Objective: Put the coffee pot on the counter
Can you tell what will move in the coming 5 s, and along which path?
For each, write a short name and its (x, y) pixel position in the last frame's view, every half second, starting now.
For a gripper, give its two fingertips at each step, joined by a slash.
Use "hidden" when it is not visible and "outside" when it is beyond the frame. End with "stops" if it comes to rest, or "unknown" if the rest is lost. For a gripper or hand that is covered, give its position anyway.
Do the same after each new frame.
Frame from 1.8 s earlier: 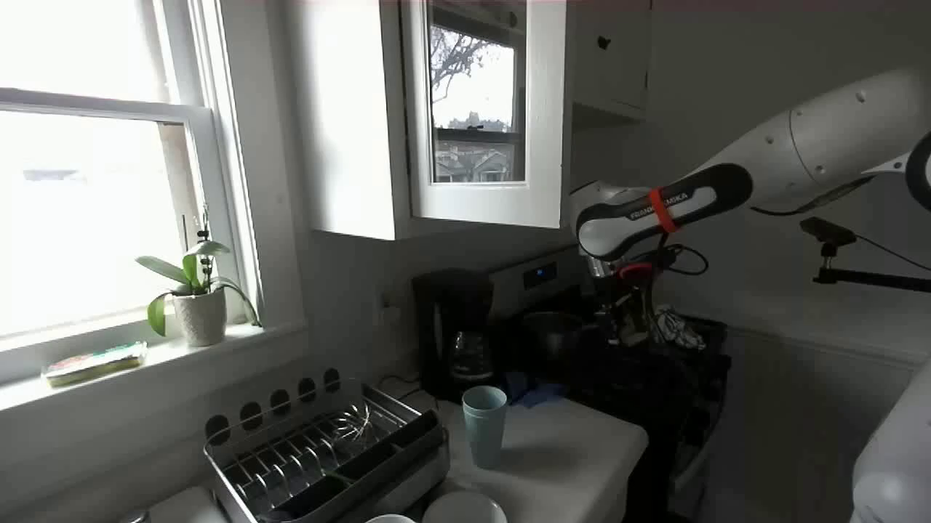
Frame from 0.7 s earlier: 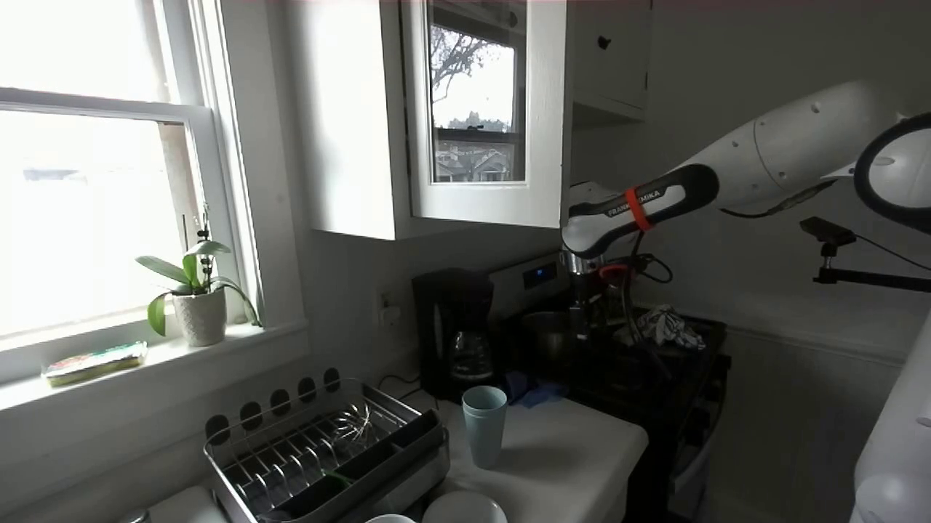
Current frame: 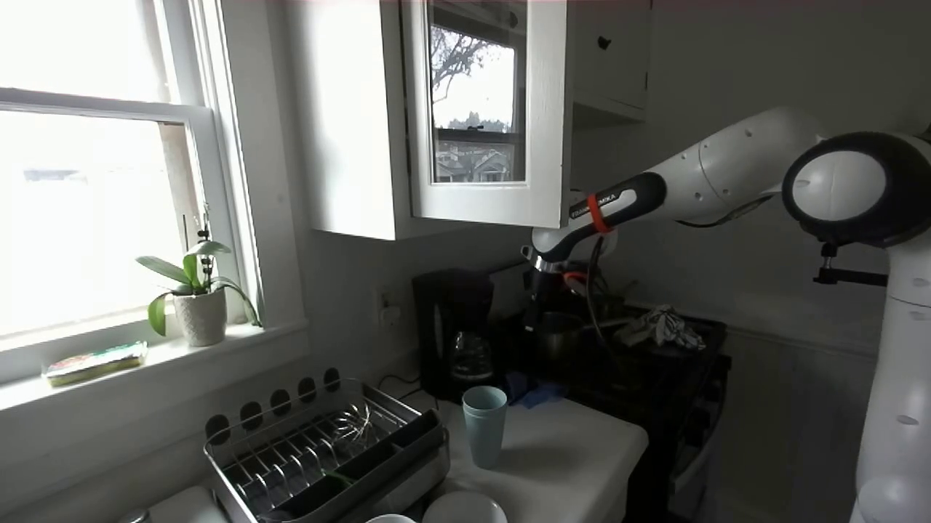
gripper: (538, 324)/(529, 338) (517, 330)/(510, 342) (516, 329)/(509, 341) (516, 331)/(508, 342) (511, 330)/(501, 340) (504, 334)/(495, 343) (503, 336)/(499, 341) (503, 337)/(499, 341) (505, 338)/(500, 342) (511, 343)/(505, 346) (515, 346)/(509, 350)

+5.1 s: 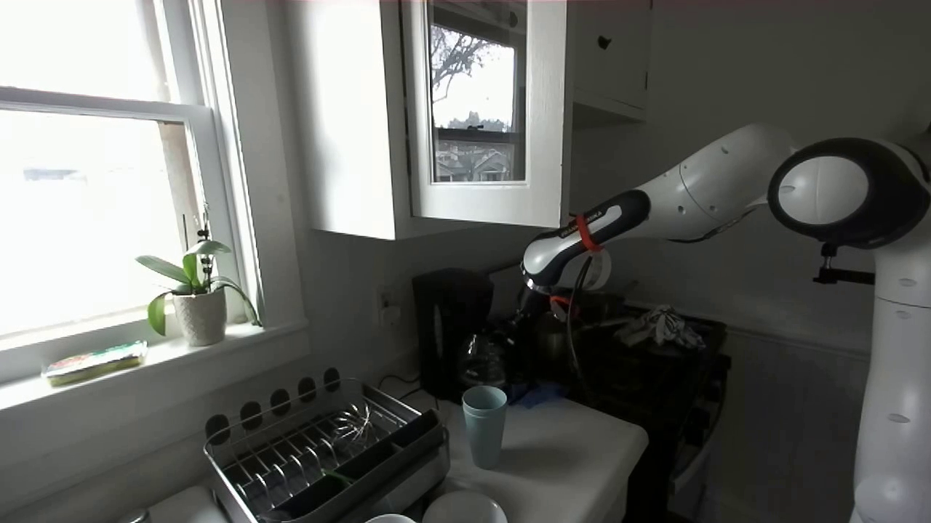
glass coffee pot with black handle: (489, 363) (489, 363) (489, 363) (493, 365) (498, 367) (502, 370) (503, 376) (504, 377) (508, 378) stops
gripper: (516, 346)/(510, 350) (515, 346)/(510, 351) (515, 347)/(509, 351) (516, 351)/(509, 354) (525, 359)/(518, 364) (529, 366)/(522, 370) (532, 379)/(526, 383) (534, 379)/(527, 384) (539, 382)/(532, 387) (540, 385)/(534, 389) (543, 389)/(536, 393)

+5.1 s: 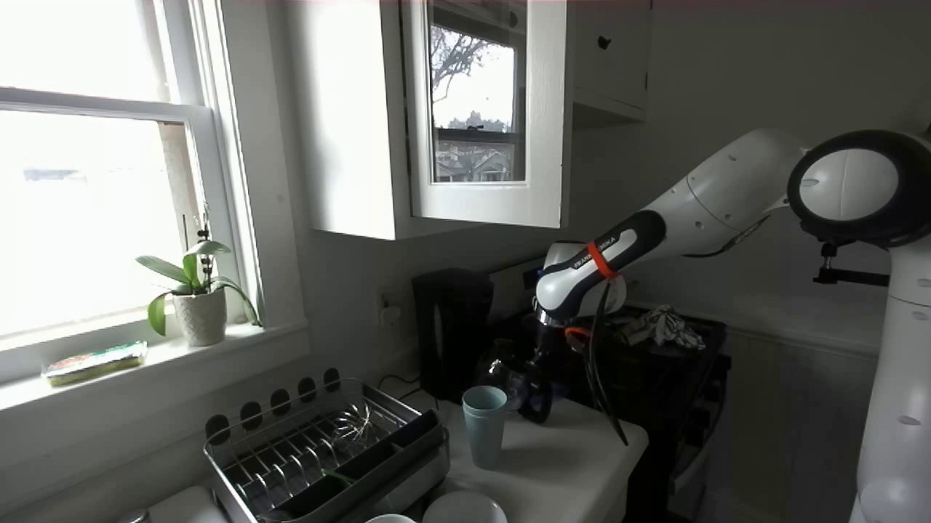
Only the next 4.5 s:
glass coffee pot with black handle: (512, 382) (517, 387) (521, 388) (528, 392) (533, 395) (539, 398) stops
gripper: (543, 389)/(537, 394) (549, 396)/(542, 401) (554, 393)/(547, 397) (558, 392)/(551, 397) (563, 394)/(555, 399) (571, 389)/(564, 394) (573, 396)/(565, 400) (574, 394)/(564, 401) (579, 376)/(560, 390) (580, 333)/(563, 349)

